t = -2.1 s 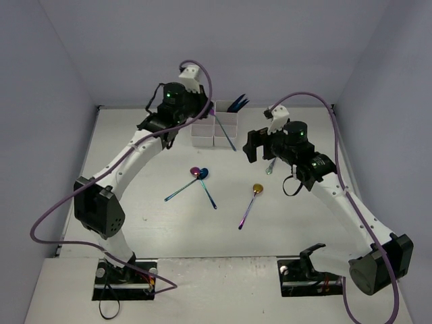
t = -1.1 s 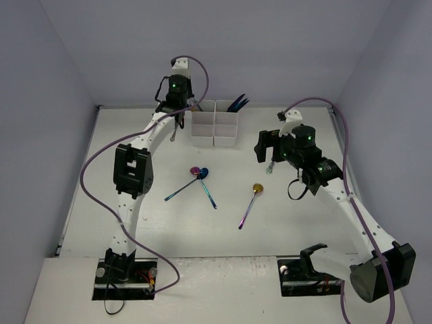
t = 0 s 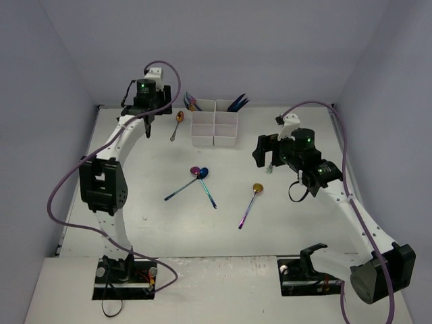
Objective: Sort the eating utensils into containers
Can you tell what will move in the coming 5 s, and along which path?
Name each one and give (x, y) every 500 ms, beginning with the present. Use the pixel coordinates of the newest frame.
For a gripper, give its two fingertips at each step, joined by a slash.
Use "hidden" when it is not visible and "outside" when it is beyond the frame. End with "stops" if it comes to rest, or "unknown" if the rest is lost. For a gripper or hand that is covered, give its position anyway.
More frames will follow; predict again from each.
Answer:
copper spoon with ornate handle: (177, 126) (177, 126) (177, 126) (173, 131) (170, 152) (168, 171) (167, 166) (169, 153) (186, 120) (202, 112) (209, 120)
robot's left gripper: (156, 106)/(170, 107) (162, 126)/(174, 126) (167, 127)/(178, 128) (172, 129)/(176, 129) (167, 160)/(168, 159) (165, 175)/(169, 174) (165, 168)/(169, 168) (166, 164)/(168, 164) (187, 115)/(189, 116) (206, 108)/(207, 109) (216, 116)/(217, 117)
robot's right gripper: (254, 154)/(277, 148) (254, 156)/(278, 150) (254, 157)/(277, 152) (254, 157)/(277, 152) (252, 159)/(275, 154) (249, 162)/(272, 156) (250, 163)/(273, 157) (250, 163)/(273, 157) (250, 163)/(272, 157) (249, 159)/(272, 152) (249, 159)/(271, 153)

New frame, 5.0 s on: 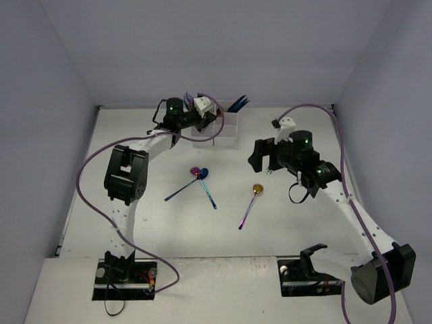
copper spoon with ornate handle: (210, 120) (206, 123) (207, 134) (211, 136) stops
magenta spoon with teal handle: (204, 187) (204, 187) (204, 187) (204, 187) (204, 187) (204, 187) (204, 187) (204, 187) (204, 186) (198, 175) (186, 134)
robot's left gripper: (216, 118)/(217, 119) (212, 120)/(213, 122) (209, 125)/(212, 129) (200, 114)/(206, 120) (192, 148)/(202, 150) (194, 174)/(203, 173) (196, 179)/(201, 177) (198, 178)/(202, 176) (198, 177)/(201, 176) (196, 172)/(198, 171) (186, 119)/(188, 120)
robot's right gripper: (249, 159)/(271, 153) (248, 160)/(271, 153) (248, 160)/(271, 153) (248, 161)/(270, 154) (248, 160)/(270, 155) (249, 162)/(271, 156) (250, 165)/(273, 159) stops

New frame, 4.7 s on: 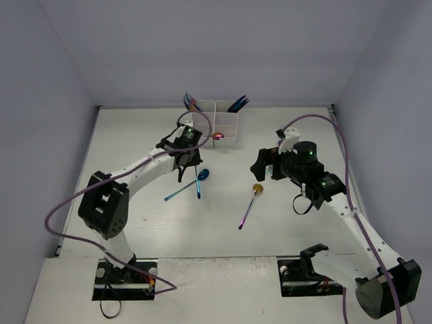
magenta spoon with teal handle: (196, 172) (182, 115) (203, 106) (208, 113) (210, 121) (212, 126) (214, 129) (217, 132) stops
robot's left gripper: (194, 161)/(196, 161) (185, 106)/(187, 106) (209, 100)/(210, 101) (215, 111)/(215, 113) (215, 119)/(215, 120) (215, 125)/(215, 127) (214, 128)/(215, 131) (207, 126)/(211, 133) (188, 120)/(203, 136) (185, 168)/(199, 181) (188, 179)/(197, 188)

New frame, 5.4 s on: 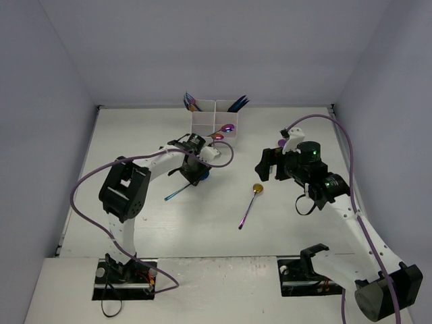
blue spoon: (188, 184) (190, 186) (195, 132) (206, 111) (212, 119) (210, 123) (213, 124) (216, 126) stops
gold spoon with purple handle: (251, 205) (251, 205) (251, 205) (251, 205) (251, 205) (251, 205) (251, 205) (251, 205) (251, 205) (245, 201) (232, 189)
robot's left gripper: (192, 181)/(197, 186) (195, 183)/(196, 184) (199, 120)/(200, 122) (212, 107)/(213, 108) (216, 116)/(217, 117) (208, 125)/(210, 128) (207, 112)/(214, 117) (233, 171)/(249, 181) (247, 194)/(260, 202) (248, 198)/(252, 200) (232, 183)/(233, 184)
robot's right gripper: (256, 168)/(279, 163) (256, 168)/(279, 163) (257, 167)/(281, 162) (260, 166)/(284, 162) (261, 166)/(285, 162) (262, 166)/(285, 162) (264, 163)/(288, 160) (289, 159)/(317, 164) (306, 164)/(333, 175) (306, 165)/(333, 177) (300, 166)/(327, 177)

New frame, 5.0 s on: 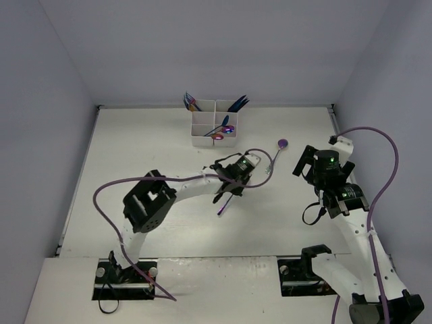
gold spoon with purple handle: (234, 193) (214, 136) (218, 111) (214, 112) (210, 119) (215, 124) stops
robot's left gripper: (236, 188)/(238, 189) (216, 131)/(217, 132) (221, 106)/(222, 108) (216, 109)/(217, 111) (213, 118)/(214, 120) (209, 126)/(211, 129) (205, 101)/(214, 107) (188, 116)/(209, 124) (165, 156)/(187, 161) (160, 165)/(182, 170) (160, 170)/(182, 173)
robot's right gripper: (301, 166)/(328, 177) (293, 168)/(320, 175) (288, 166)/(315, 172) (289, 166)/(316, 172) (288, 166)/(315, 172) (288, 166)/(315, 172) (287, 164)/(314, 170) (282, 161)/(308, 169) (274, 157)/(293, 166) (268, 153)/(282, 159) (276, 154)/(277, 154)

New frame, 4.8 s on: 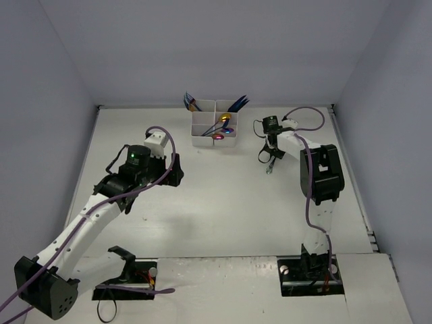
purple spoon with ornate handle: (277, 156) (272, 157) (257, 140) (245, 149) (233, 148) (219, 133) (206, 118) (205, 119) (206, 123) (211, 136) (211, 136)
robot's left gripper: (160, 169)/(182, 173) (167, 164)/(189, 167) (201, 136)/(219, 136) (223, 136)/(239, 135) (230, 132)/(233, 131) (232, 131)/(233, 130) (211, 107)/(213, 108) (210, 109)/(211, 109) (210, 110)/(214, 111) (200, 114)/(215, 119) (129, 114)/(159, 116)
robot's right gripper: (272, 153)/(279, 156) (273, 155)/(275, 155) (255, 140)/(257, 140) (240, 148)/(241, 147) (233, 152)/(235, 152) (225, 156)/(243, 146) (245, 149)/(270, 143) (266, 149)/(293, 148) (268, 153)/(295, 152) (273, 149)/(301, 149) (298, 136)/(330, 141)

